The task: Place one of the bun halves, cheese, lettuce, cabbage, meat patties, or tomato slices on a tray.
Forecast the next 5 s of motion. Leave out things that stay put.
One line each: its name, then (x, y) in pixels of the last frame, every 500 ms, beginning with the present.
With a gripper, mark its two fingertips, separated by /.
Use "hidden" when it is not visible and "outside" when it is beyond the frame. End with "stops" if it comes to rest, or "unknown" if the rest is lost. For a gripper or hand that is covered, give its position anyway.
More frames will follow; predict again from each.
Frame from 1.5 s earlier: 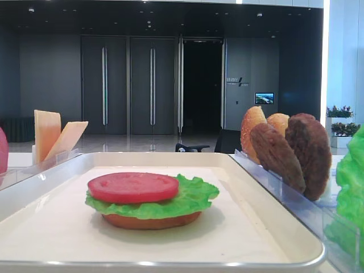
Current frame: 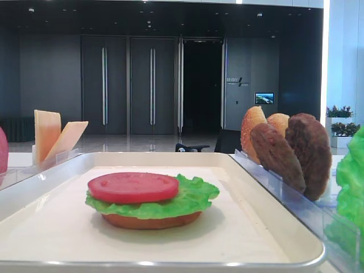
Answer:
robot's right gripper: outside outside outside outside (311, 32)/(357, 38) (249, 24)/(296, 34) (224, 84)/(269, 91) (221, 114)/(265, 118) (229, 123)/(272, 123) (233, 140)/(275, 138) (247, 156)/(280, 152)

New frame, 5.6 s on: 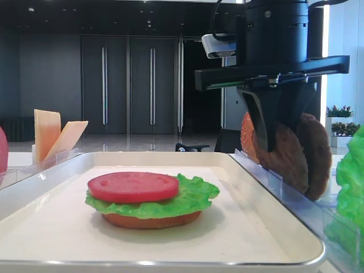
brown meat patty: (280, 158) (274, 101) (230, 31) (153, 19) (133, 70) (129, 135) (137, 144) (138, 151) (142, 154) (155, 172) (158, 178)
robot's right gripper: (266, 156)/(279, 154) (262, 98)/(275, 97) (222, 8)/(236, 14) outside/(154, 2) (132, 65)/(143, 78) (130, 116)/(141, 127) (138, 126)/(148, 137) (138, 135)/(148, 146) (142, 136)/(154, 147) (148, 103)/(185, 136) (196, 46)/(232, 73)

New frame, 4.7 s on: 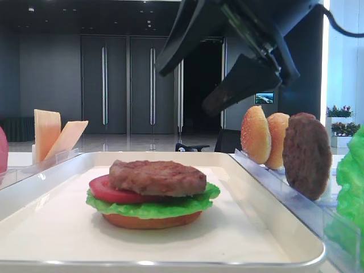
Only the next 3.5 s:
robot's right gripper: (160, 83)/(197, 113) (254, 46)/(289, 64) outside outside stops

